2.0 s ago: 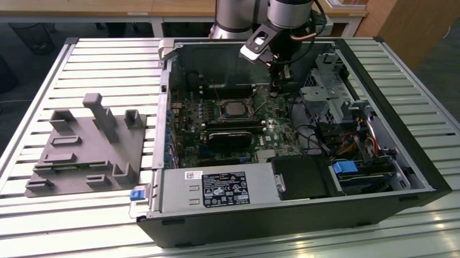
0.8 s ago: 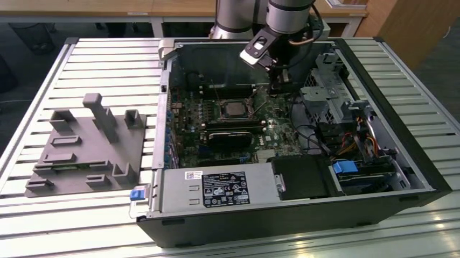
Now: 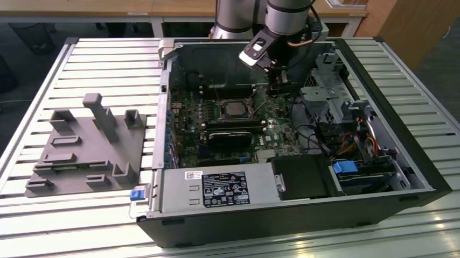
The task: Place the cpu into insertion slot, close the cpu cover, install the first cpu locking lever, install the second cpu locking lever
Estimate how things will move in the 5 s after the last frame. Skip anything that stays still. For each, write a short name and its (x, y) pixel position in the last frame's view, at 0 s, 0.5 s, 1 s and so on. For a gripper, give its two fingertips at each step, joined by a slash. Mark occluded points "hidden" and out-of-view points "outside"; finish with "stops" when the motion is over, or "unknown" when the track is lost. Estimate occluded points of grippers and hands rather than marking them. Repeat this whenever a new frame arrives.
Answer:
metal CPU locking lever: (259, 108) (259, 108) (259, 108) (258, 107) (258, 107) (257, 106) (255, 106) (254, 105) (252, 105) stops
gripper: (271, 99)/(271, 99) (270, 99)/(270, 99) (270, 99)/(270, 99) (269, 99)/(269, 99) (268, 99)/(268, 99) (266, 99)/(266, 99) (262, 100)/(262, 99) (259, 100)/(259, 100) (256, 100)/(256, 100) (253, 101)/(253, 101) (252, 102)/(252, 101)

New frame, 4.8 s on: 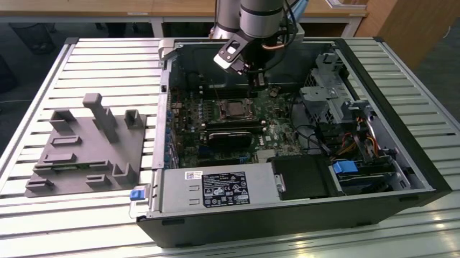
gripper: (252, 101)/(252, 101) (251, 102)/(251, 101) (251, 103)/(251, 102) (250, 104)/(250, 103) (249, 104)/(249, 104) (249, 104)/(249, 104) (248, 104)/(248, 104) (248, 105)/(248, 105) (246, 106)/(246, 106) (245, 107)/(245, 107) (242, 108)/(242, 108)

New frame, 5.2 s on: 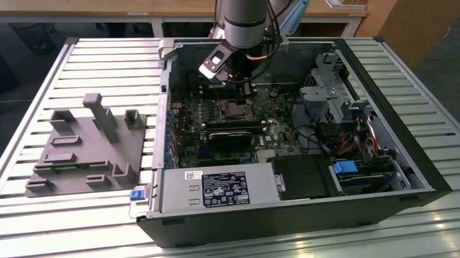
gripper: (241, 108)/(241, 108) (241, 109)/(241, 109) (240, 110)/(240, 110) (240, 110)/(240, 110) (239, 111)/(239, 111) (238, 111)/(237, 111) (236, 112)/(236, 112) (234, 113)/(234, 112) (232, 113)/(232, 112) (229, 113)/(229, 113) (228, 114)/(228, 114)

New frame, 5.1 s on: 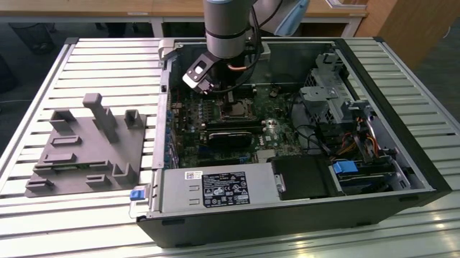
gripper: (228, 115)/(228, 114) (228, 115)/(228, 115) (228, 115)/(228, 114) (230, 113)/(230, 113) (230, 110)/(230, 110) (232, 110)/(232, 110) stops

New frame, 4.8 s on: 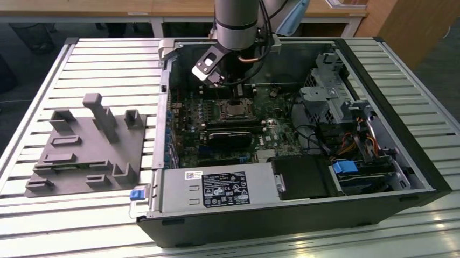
gripper: (235, 109)/(235, 109) (235, 108)/(235, 108) (235, 108)/(235, 108) (235, 108)/(235, 107) (235, 107)/(235, 107) (235, 106)/(235, 106) (235, 105)/(235, 105) (236, 103)/(236, 103) (236, 99)/(236, 99) (236, 95)/(236, 95) (237, 93)/(237, 93)

